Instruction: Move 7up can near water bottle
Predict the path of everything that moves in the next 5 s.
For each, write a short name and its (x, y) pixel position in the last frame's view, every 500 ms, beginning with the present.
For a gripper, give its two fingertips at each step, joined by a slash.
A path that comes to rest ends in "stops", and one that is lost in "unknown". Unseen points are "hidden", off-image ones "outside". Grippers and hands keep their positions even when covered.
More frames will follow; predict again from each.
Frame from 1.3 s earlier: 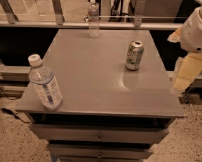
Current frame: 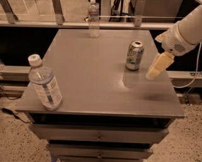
green and silver 7up can: (135, 55) (135, 55) (135, 55) (135, 54) (136, 51) (135, 51) (134, 50) (128, 44) (118, 35) (116, 26) (112, 26)
robot gripper: (149, 77)/(156, 39) (140, 71)/(151, 37) (132, 66)/(144, 39) (128, 61)/(137, 42) (128, 53)/(134, 43) (128, 53)/(133, 43) (126, 51)/(132, 42) (121, 46)/(126, 37) (113, 36)/(117, 29) (110, 27)/(115, 20) (106, 27)/(111, 20)

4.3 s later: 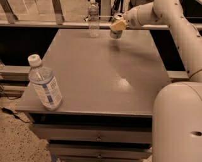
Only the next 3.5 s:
green and silver 7up can: (117, 26) (113, 26) (110, 26) (107, 28) (105, 29) stops
robot gripper: (111, 28)/(116, 21) (108, 27)/(112, 20) (104, 27)/(109, 20) (101, 29)/(105, 22) (99, 30)/(104, 22) (98, 32)/(104, 22) (98, 35)/(104, 20) (105, 33)/(113, 17)

